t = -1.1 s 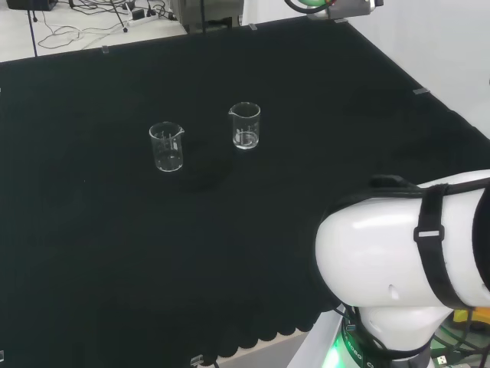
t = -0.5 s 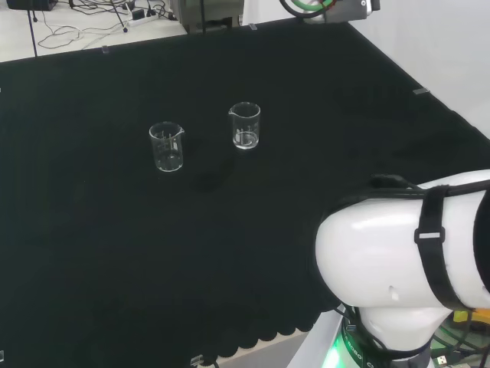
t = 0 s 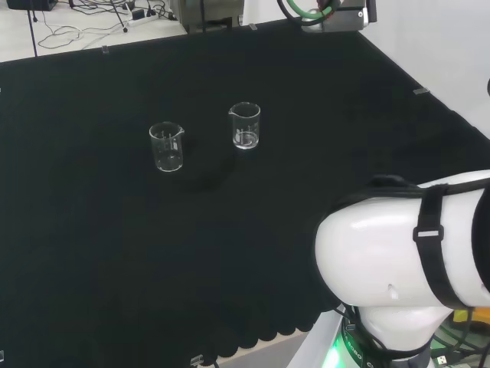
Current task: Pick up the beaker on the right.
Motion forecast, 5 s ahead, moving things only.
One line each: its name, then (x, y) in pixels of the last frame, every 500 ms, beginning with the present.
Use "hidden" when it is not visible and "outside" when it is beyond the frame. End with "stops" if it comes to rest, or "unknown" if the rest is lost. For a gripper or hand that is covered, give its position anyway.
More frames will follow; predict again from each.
robot's hand: outside outside outside (266, 18) (269, 44) (271, 44) (256, 89) (252, 95) (255, 106) (254, 109) (252, 111)

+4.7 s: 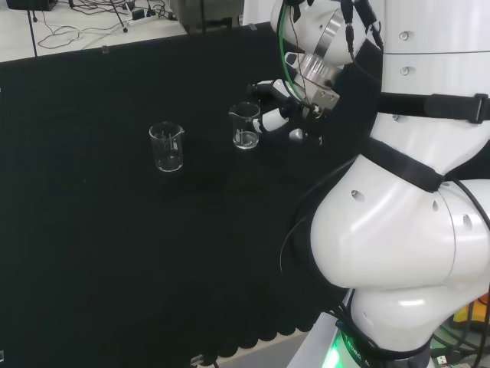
robot's hand: (253, 110) (251, 112) (252, 114) (251, 116) (250, 116) (248, 117) (246, 118) (245, 119) (243, 119) stops

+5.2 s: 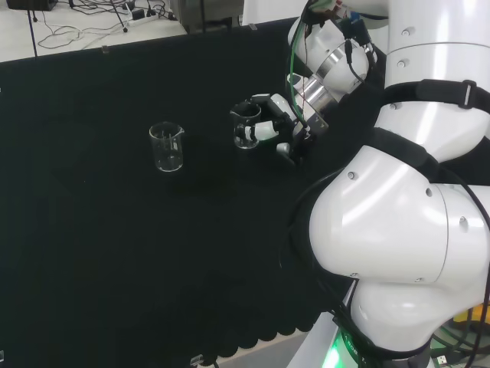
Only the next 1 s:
clear glass beaker: (247, 125) (247, 123) (244, 107)
robot's hand: (239, 119) (239, 118) (236, 103)

